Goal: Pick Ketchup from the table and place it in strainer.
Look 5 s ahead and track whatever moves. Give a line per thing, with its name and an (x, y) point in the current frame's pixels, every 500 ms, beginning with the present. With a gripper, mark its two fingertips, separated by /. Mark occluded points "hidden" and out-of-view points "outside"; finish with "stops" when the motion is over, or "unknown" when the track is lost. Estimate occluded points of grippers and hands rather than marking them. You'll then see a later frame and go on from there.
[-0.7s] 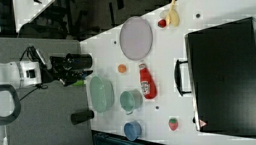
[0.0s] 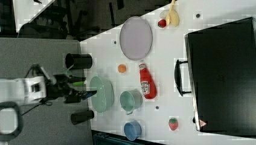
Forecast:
red ketchup bottle: (147, 82) (147, 82) (147, 82) (147, 82) (146, 81) (146, 81) (124, 80) (99, 79) (92, 82) (96, 88) (100, 93)
robot gripper: (97, 92)/(86, 79) (122, 88)/(114, 82) (140, 83)/(134, 82) (148, 82)/(141, 81) (150, 84)/(144, 83) (153, 86)/(146, 84) (132, 86)/(125, 84) (108, 85)/(101, 84) (100, 88)/(94, 88) (101, 94)/(96, 93) (102, 99)/(98, 98)

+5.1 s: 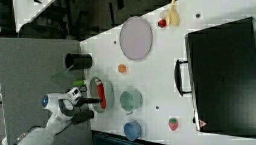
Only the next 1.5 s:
robot gripper: (103, 101)/(98, 100) (100, 94)/(93, 88) (97, 87)/(89, 77) (94, 81)/(84, 67)

